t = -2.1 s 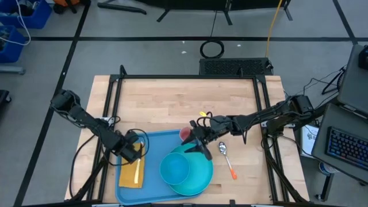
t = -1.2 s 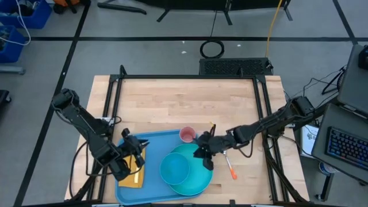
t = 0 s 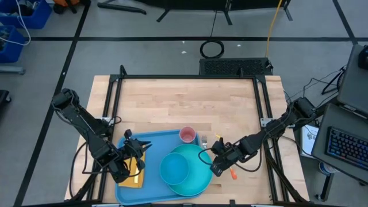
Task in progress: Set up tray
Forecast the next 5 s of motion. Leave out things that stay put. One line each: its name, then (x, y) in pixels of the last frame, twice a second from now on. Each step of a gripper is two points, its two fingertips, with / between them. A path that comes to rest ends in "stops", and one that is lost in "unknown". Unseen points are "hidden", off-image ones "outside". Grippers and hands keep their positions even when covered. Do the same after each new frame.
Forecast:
teal plate: (188, 170) (184, 171) (178, 172) (174, 173) (167, 173) stops
blue bowl: (174, 168) (170, 169) (164, 170) (160, 171) (154, 171) (154, 171) (154, 171) (154, 171) (154, 171) (155, 170) (158, 165)
robot's right gripper: (213, 162)/(213, 162) (207, 165)/(207, 165) (202, 167)/(202, 167) (198, 169)/(198, 169) (191, 166)/(191, 166) (186, 168)/(186, 168) (176, 168)/(175, 165) (173, 174)/(168, 167) (170, 175)/(165, 169) (169, 176)/(165, 171) (168, 174)/(167, 173)

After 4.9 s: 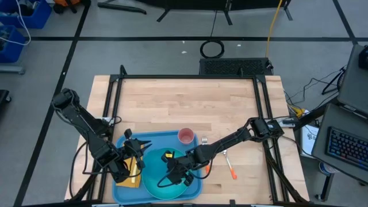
blue bowl: (158, 166) (160, 163) (166, 166) (169, 169) stops
robot's right gripper: (168, 174)/(167, 173) (170, 175)/(170, 174) (174, 178)/(174, 178) (178, 182)/(178, 182) (178, 184)/(177, 183) (178, 186)/(176, 183) (186, 175)/(185, 172) (199, 155)/(200, 152) (204, 151)/(207, 149) stops

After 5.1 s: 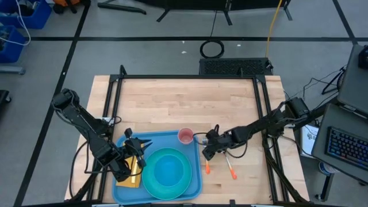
orange-handled fork: (206, 155) (206, 155) (206, 155) (212, 153) (212, 150) (211, 144) (204, 144) (197, 144) (192, 150) (190, 153) (188, 143)
robot's left gripper: (152, 140)/(153, 142) (152, 140)/(153, 142) (152, 140)/(153, 143) (152, 140)/(153, 143) (152, 141)/(153, 143) (152, 140)/(153, 142) (157, 135)/(158, 137) (160, 125)/(162, 127) (170, 126)/(174, 132) (181, 146)/(182, 154) (177, 132)/(181, 140)
robot's right gripper: (204, 152)/(209, 148) (204, 152)/(210, 148) (209, 150)/(213, 146) (211, 148)/(211, 147) (210, 145)/(210, 145) (207, 138)/(207, 138) (196, 130)/(196, 130) (185, 137)/(185, 137) (185, 148)/(185, 148) (190, 158)/(190, 158) (189, 143)/(189, 143)

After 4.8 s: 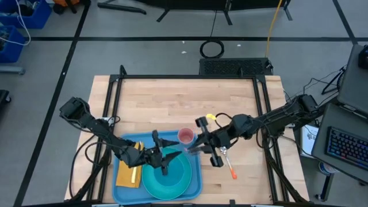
orange-handled fork: (189, 150) (187, 131) (186, 113) (187, 98) (187, 95) (187, 92) (185, 91) (184, 93) (183, 96) (169, 84) (145, 91)
robot's left gripper: (180, 142)/(182, 151) (175, 122)/(179, 129) (170, 109)/(173, 112) (173, 104)/(176, 107) (173, 103)/(177, 106) (174, 103)/(177, 106) (173, 99)/(176, 102) (172, 99)/(172, 99) (165, 97)/(165, 98) (154, 90)/(154, 91) (140, 101)/(141, 102)
robot's right gripper: (188, 151)/(188, 151) (183, 128)/(183, 128) (183, 114)/(183, 114) (186, 97)/(186, 97) (187, 93)/(187, 93) (185, 88)/(185, 88) (183, 89)/(183, 89) (182, 91)/(182, 91) (180, 96)/(180, 90) (183, 119)/(179, 111) (181, 125)/(177, 118)

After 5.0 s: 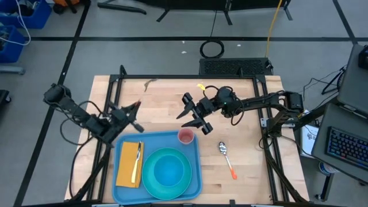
orange-handled fork: (145, 91) (143, 107) (141, 124) (139, 138) (143, 143) (145, 144) (147, 144) stops
robot's left gripper: (140, 101)/(141, 102) (138, 122)/(138, 123) (137, 141)/(137, 141) (139, 153)/(139, 153) (141, 157)/(141, 157) (144, 159)/(144, 160) (145, 158)/(145, 158) (146, 157)/(146, 158) (146, 157)/(146, 158) (146, 157)/(146, 158) (139, 161)/(139, 163)
robot's right gripper: (181, 125)/(177, 118) (178, 128)/(174, 122) (176, 127)/(174, 122) (171, 126)/(170, 120) (166, 127)/(164, 121) (154, 130)/(153, 120) (154, 135)/(152, 126) (152, 135)/(150, 127) (152, 133)/(151, 129) (151, 130)/(151, 130) (151, 128)/(150, 128)

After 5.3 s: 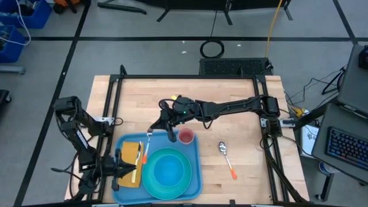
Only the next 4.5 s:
orange-handled fork: (147, 147) (147, 147) (145, 152) (137, 155) (131, 156) (131, 159) (129, 163) stops
robot's left gripper: (135, 168)/(135, 170) (132, 167)/(132, 169) (117, 174)/(116, 176) (107, 166)/(106, 167) (106, 162)/(105, 164) stops
robot's right gripper: (150, 128)/(150, 128) (150, 127)/(150, 127) (149, 130)/(149, 130) (141, 135)/(141, 135) (132, 136)/(132, 136) (131, 144)/(131, 144) (130, 146)/(130, 146) stops

